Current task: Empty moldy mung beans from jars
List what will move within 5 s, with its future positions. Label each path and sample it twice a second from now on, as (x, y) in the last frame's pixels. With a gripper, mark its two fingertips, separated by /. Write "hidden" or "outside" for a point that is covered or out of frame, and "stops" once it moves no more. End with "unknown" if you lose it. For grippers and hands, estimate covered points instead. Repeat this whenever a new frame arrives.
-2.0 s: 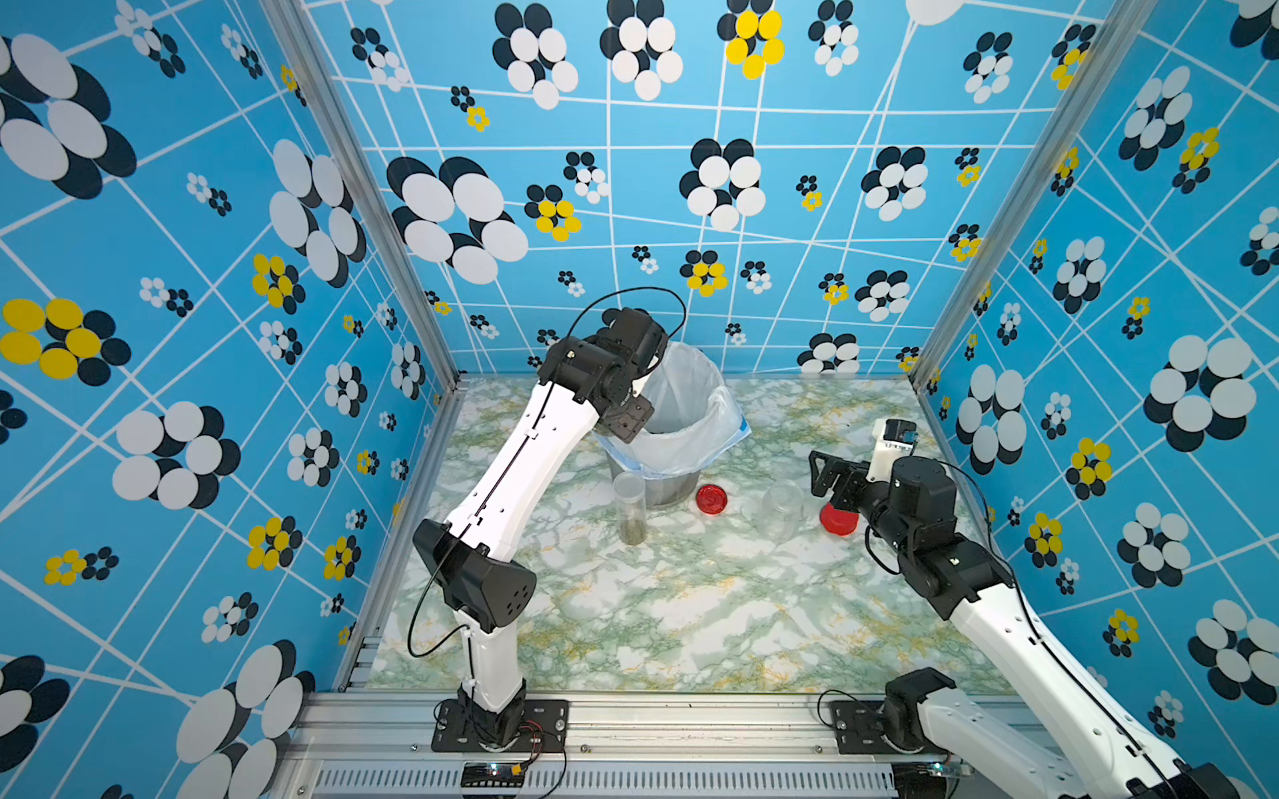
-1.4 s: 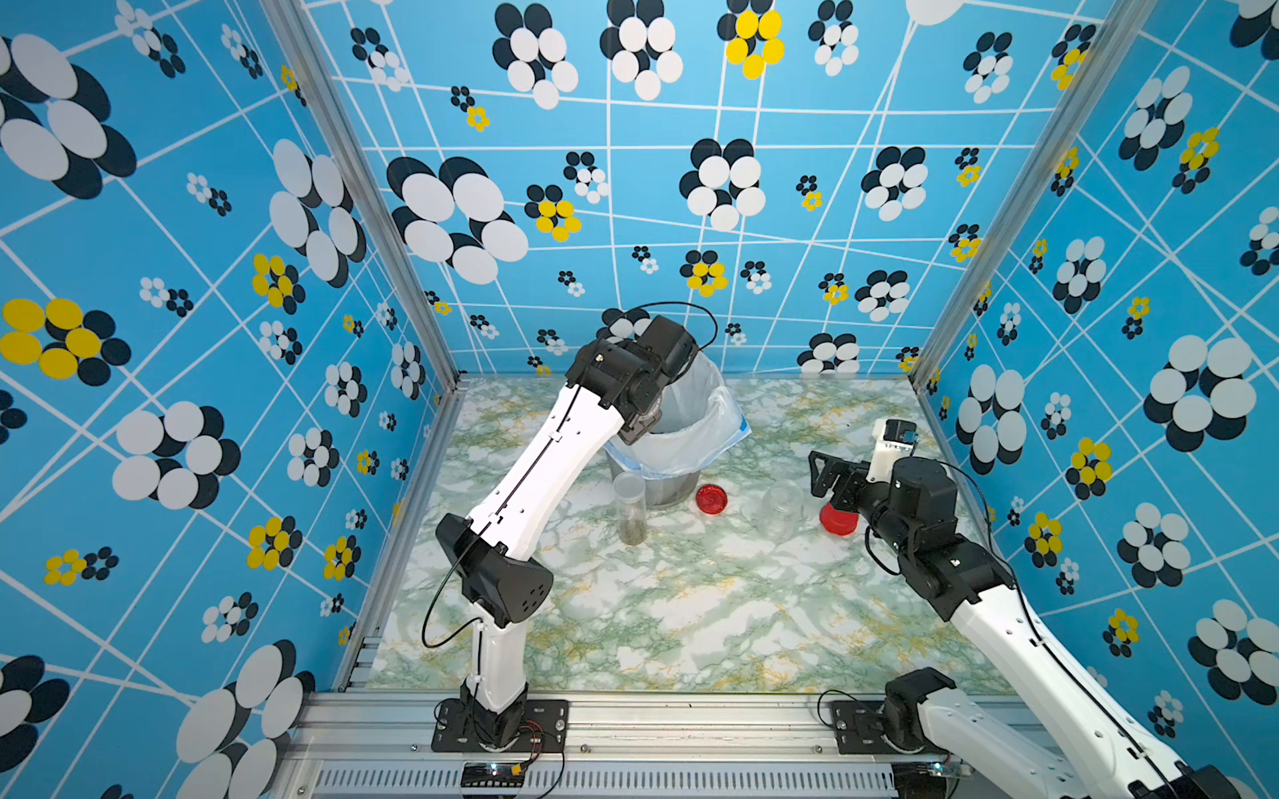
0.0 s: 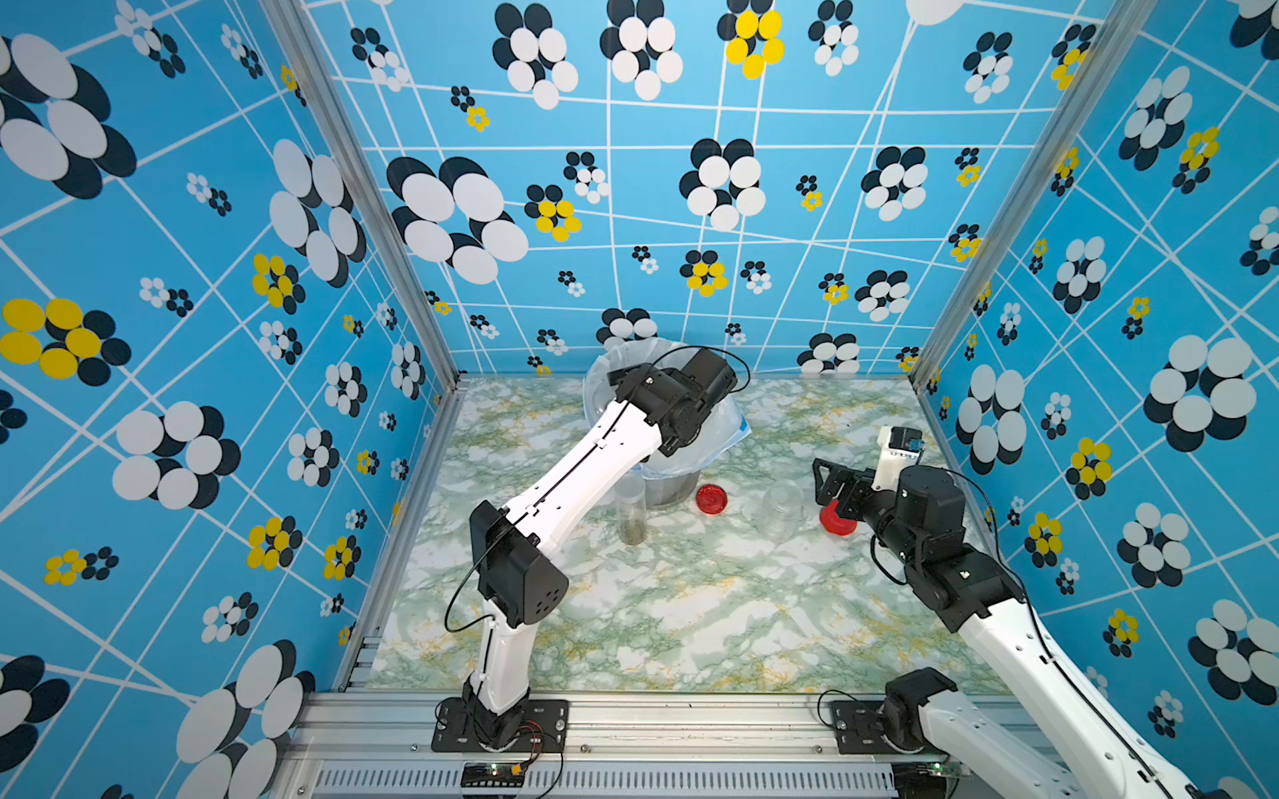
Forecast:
robot's right gripper: (816, 462)/(864, 472) (816, 462)/(865, 471) (814, 463)/(863, 471) (786, 472)/(825, 460) (789, 472)/(828, 459) stops

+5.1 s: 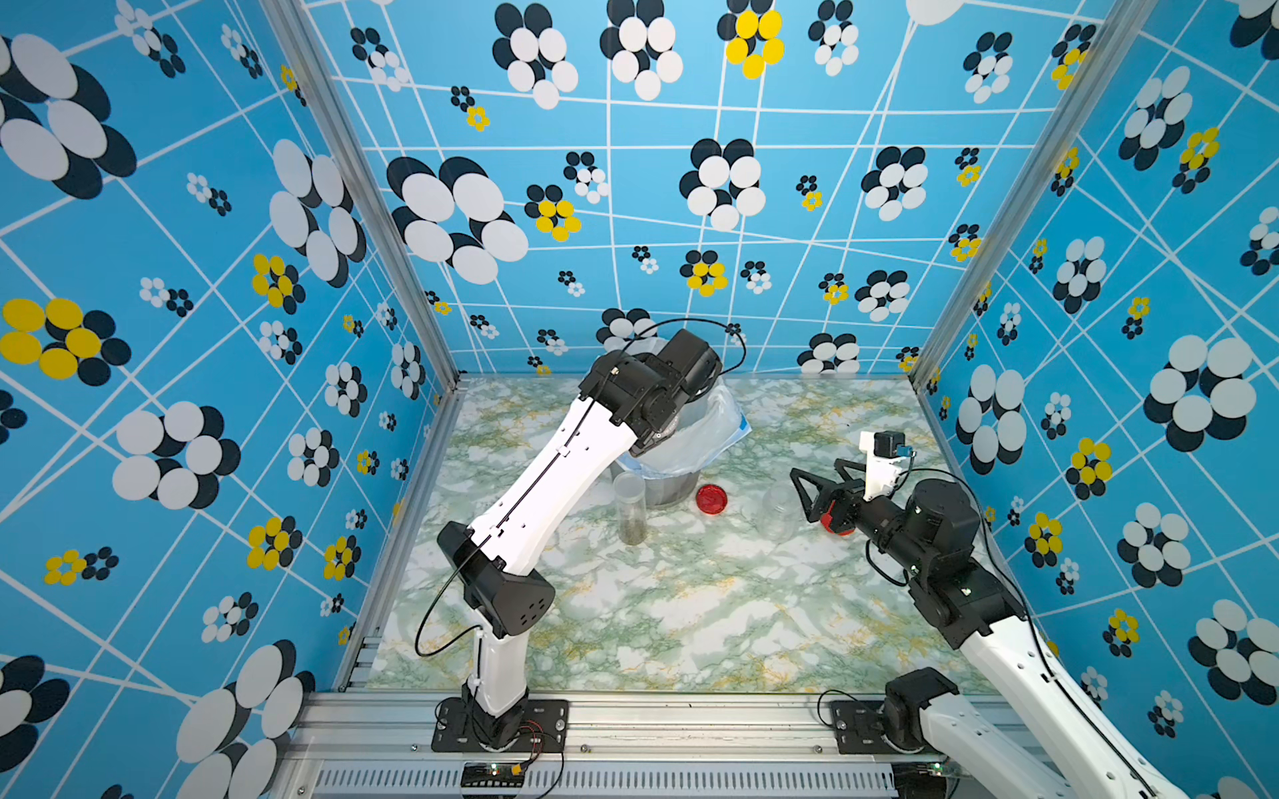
clear open jar: hidden hidden (632, 360) (633, 358) (633, 361) (632, 360) (647, 360) (669, 367) (709, 388) (749, 404) (791, 401)
robot's left gripper: (617, 391)/(637, 431) (611, 393)/(636, 430) (616, 376)/(624, 416) (617, 366)/(619, 409) (616, 381)/(620, 416) (621, 372)/(630, 403) (616, 376)/(638, 404) (624, 385)/(655, 409) (648, 388)/(679, 412) (719, 407)/(748, 441) (763, 422)/(789, 458)
robot's right gripper: (793, 472)/(835, 463) (792, 472)/(834, 463) (792, 472)/(834, 463) (793, 472)/(835, 463) (793, 471)/(835, 463) (795, 472)/(837, 465) (796, 472)/(838, 464) (790, 467)/(830, 460) (800, 437)/(826, 437) (778, 420)/(789, 424) (775, 407)/(780, 413)

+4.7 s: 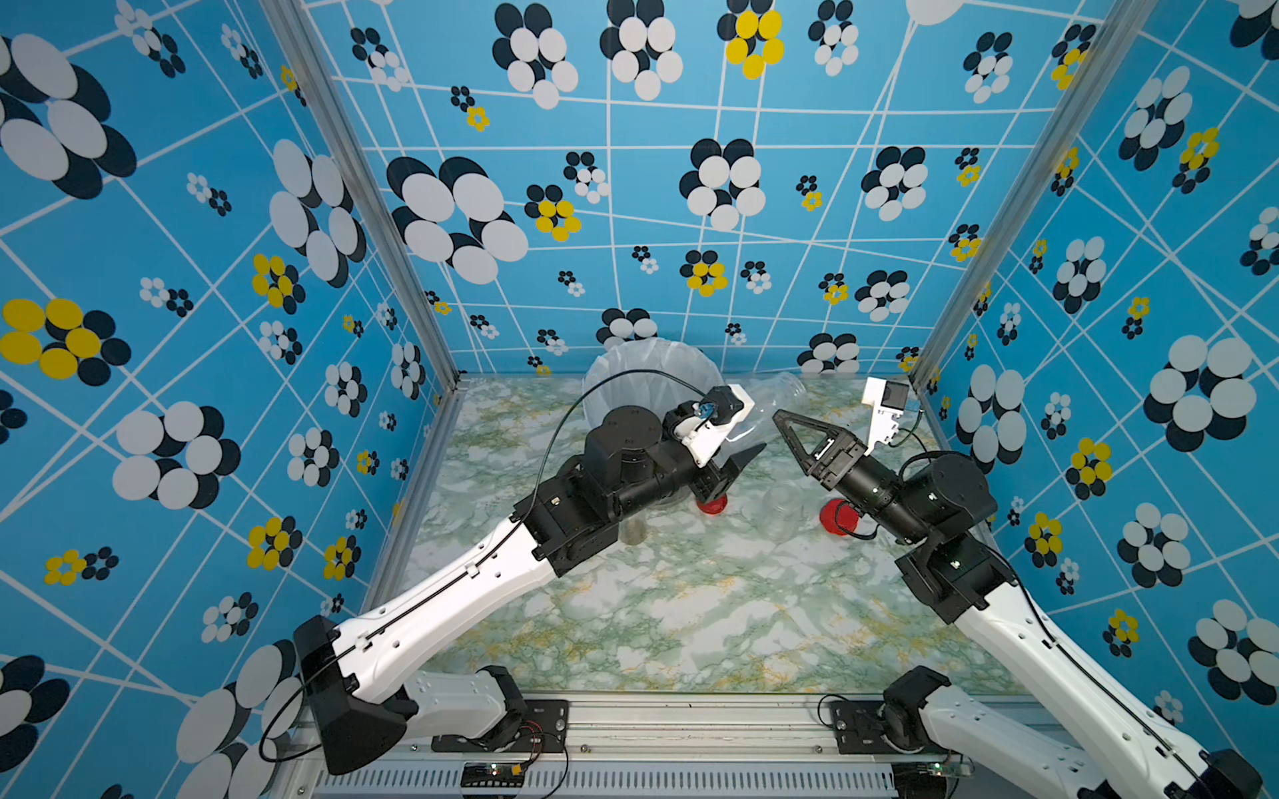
clear open jar: (767, 401) (806, 400) (830, 409) (840, 454) (808, 518) (793, 540) (783, 553) stops
robot's left gripper: (735, 411)/(763, 446) (774, 423)/(801, 460) (773, 422)/(810, 475) (715, 440)/(760, 492) (652, 459)/(703, 501) (657, 476)/(706, 516) (671, 483)/(719, 522) (671, 487)/(718, 526) (667, 487)/(715, 526) (663, 489)/(711, 528) (636, 504)/(686, 540)
robot's right gripper: (776, 414)/(783, 417) (780, 403)/(782, 411) (784, 410)/(792, 412) (798, 433)/(827, 425) (764, 521)/(794, 507) (754, 543)/(785, 531) (758, 545)/(790, 536) (758, 532)/(793, 524) (754, 533)/(796, 523) (756, 533)/(800, 519) (733, 495)/(775, 472)

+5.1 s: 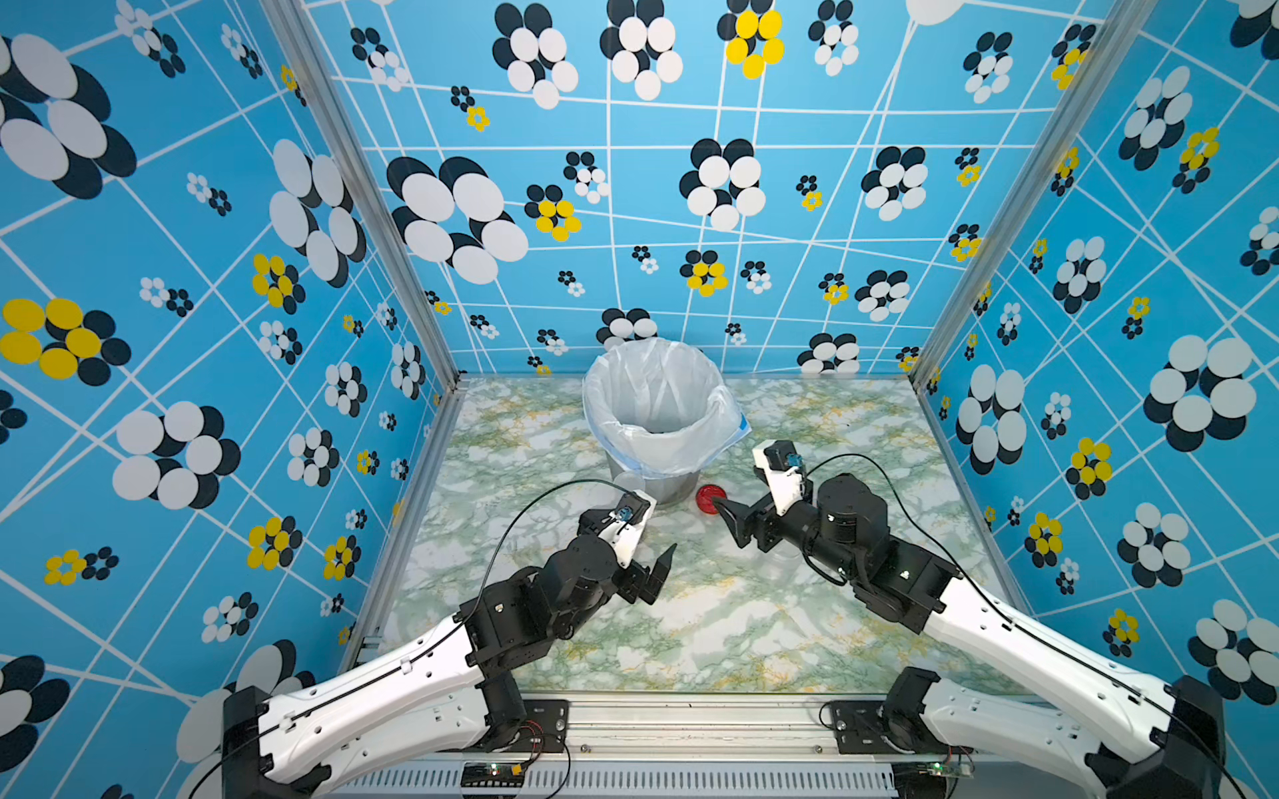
clear jar with mung beans: (632, 509) (632, 509) (632, 509) (632, 509) (632, 509) (630, 510) (632, 511) (658, 514) (677, 518) (686, 519) (688, 519)
translucent white lid: (627, 485) (627, 485) (627, 485) (627, 485) (627, 485) (627, 485) (632, 486) (661, 490) (685, 494) (697, 494) (706, 488)
robot's left gripper: (624, 512)/(674, 546) (587, 539)/(636, 562) (610, 533)/(655, 558) (603, 508)/(648, 529) (616, 495)/(657, 515) (626, 492)/(648, 504) (640, 491)/(663, 508) (669, 497)/(689, 522) (686, 498)/(704, 525) (698, 503)/(715, 532) (696, 494)/(720, 531)
robot's right gripper: (714, 499)/(754, 470) (674, 511)/(710, 481) (701, 496)/(739, 466) (716, 504)/(757, 475) (723, 503)/(766, 475) (725, 502)/(768, 476) (706, 512)/(743, 481) (693, 514)/(722, 473) (678, 517)/(705, 475) (676, 514)/(701, 479) (678, 499)/(696, 478)

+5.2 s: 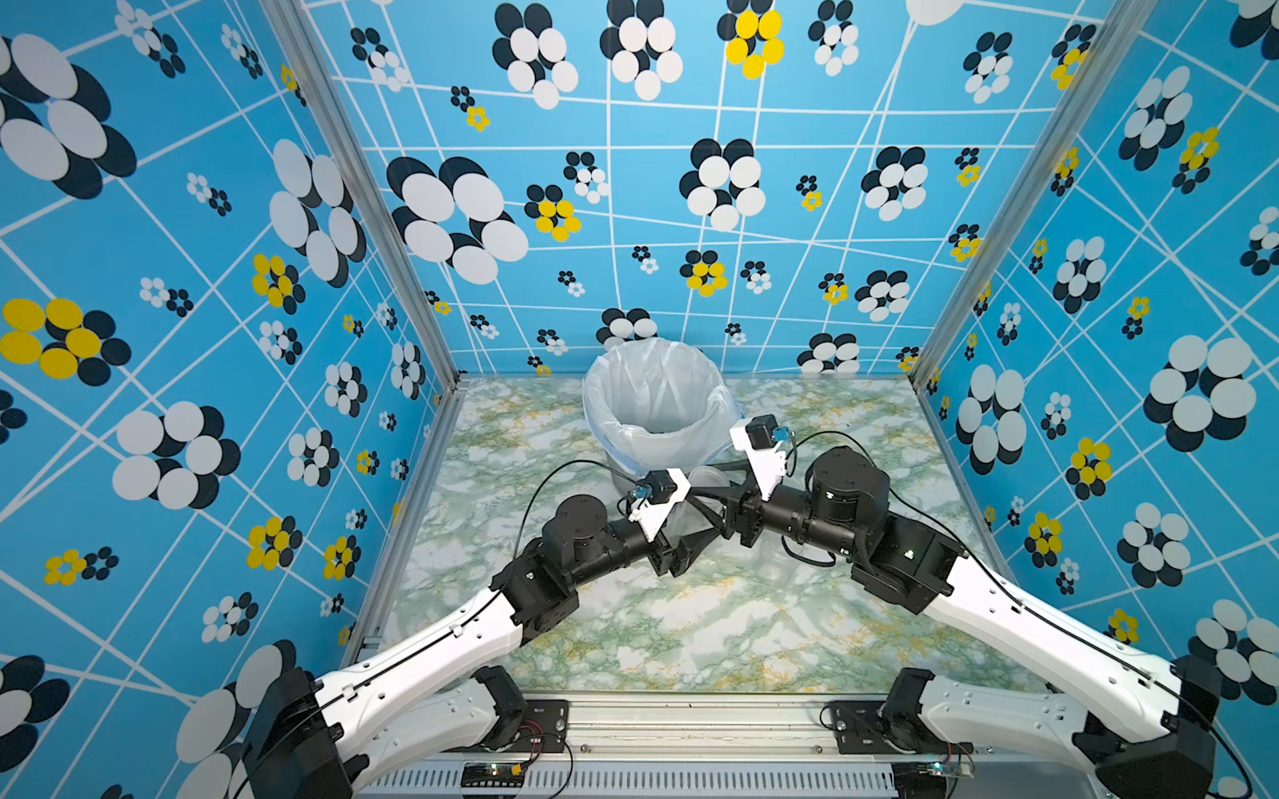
translucent white lid: (709, 485) (728, 467) (738, 451) (736, 442) (739, 442) (736, 440) (729, 442) (729, 439) (739, 432) (740, 438) (736, 445)
robot's right gripper: (685, 491)/(705, 471) (715, 473)/(734, 455) (726, 460)/(746, 446) (736, 455)/(766, 437) (726, 455)/(753, 441) (734, 449)/(755, 438) (727, 457)/(743, 440) (716, 474)/(734, 434) (718, 453)/(739, 430) (718, 447)/(735, 432) (711, 465)/(725, 443)

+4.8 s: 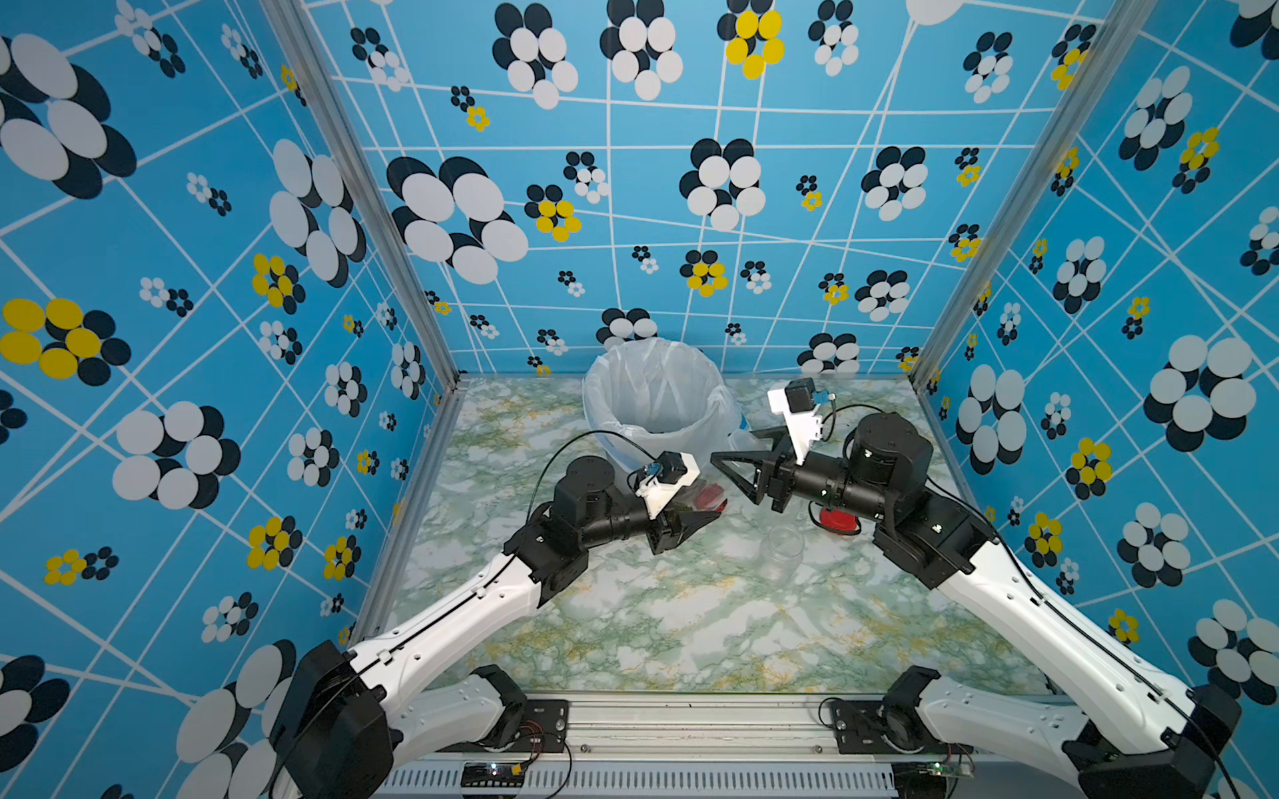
clear jar with mung beans: (699, 503) (695, 499) (698, 504) (698, 505) (696, 503) (687, 496) (677, 489) (677, 489) (671, 487) stops
translucent white lid: (737, 445) (733, 443) (738, 439) (741, 443) (738, 449) (729, 429) (721, 405) (721, 404) (720, 406) (721, 415) (720, 425)
robot's left gripper: (705, 484)/(718, 512) (702, 483)/(713, 511) (710, 488)/(722, 517) (710, 485)/(723, 514) (706, 490)/(712, 521) (685, 468)/(701, 492) (687, 465)/(704, 489) (685, 467)/(703, 491) (683, 471)/(696, 495) (695, 480)/(697, 506) (702, 485)/(693, 509)
robot's right gripper: (713, 457)/(729, 440) (715, 471)/(733, 438) (722, 450)/(740, 429) (725, 449)/(741, 429) (719, 472)/(727, 441) (721, 448)/(747, 417) (723, 423)/(750, 408) (717, 422)/(737, 414) (713, 431)/(730, 419) (718, 449)/(731, 425) (721, 459)/(729, 428)

